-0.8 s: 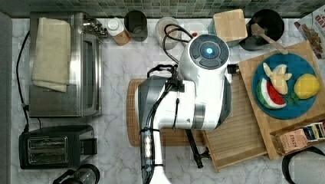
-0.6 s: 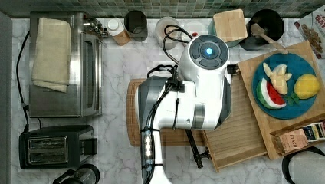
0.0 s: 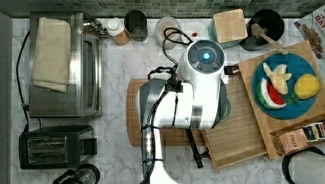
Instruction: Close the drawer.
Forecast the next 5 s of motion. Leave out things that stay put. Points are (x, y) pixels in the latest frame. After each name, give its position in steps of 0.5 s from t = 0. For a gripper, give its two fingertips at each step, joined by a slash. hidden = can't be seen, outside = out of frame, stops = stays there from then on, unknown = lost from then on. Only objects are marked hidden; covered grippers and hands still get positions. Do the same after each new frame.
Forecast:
wooden drawer with black handle: (227, 119) (227, 119) (227, 119) (227, 119) (227, 119) (227, 119) (228, 119) (229, 118) (238, 115) (260, 108) (271, 104)
small green bowl: (218, 108) (218, 108) (218, 108) (218, 108) (218, 108) (218, 108) (218, 108) (219, 108) (229, 104) hidden hidden
gripper: (188, 86)/(184, 83) (179, 88)/(174, 86) (173, 98)/(168, 98) (173, 100)/(168, 101) (171, 116)/(167, 117) (176, 128)/(172, 130) (183, 130)/(179, 131) (186, 130)/(182, 131) (196, 129)/(193, 131) (220, 120)/(217, 122) (238, 115)/(234, 116)

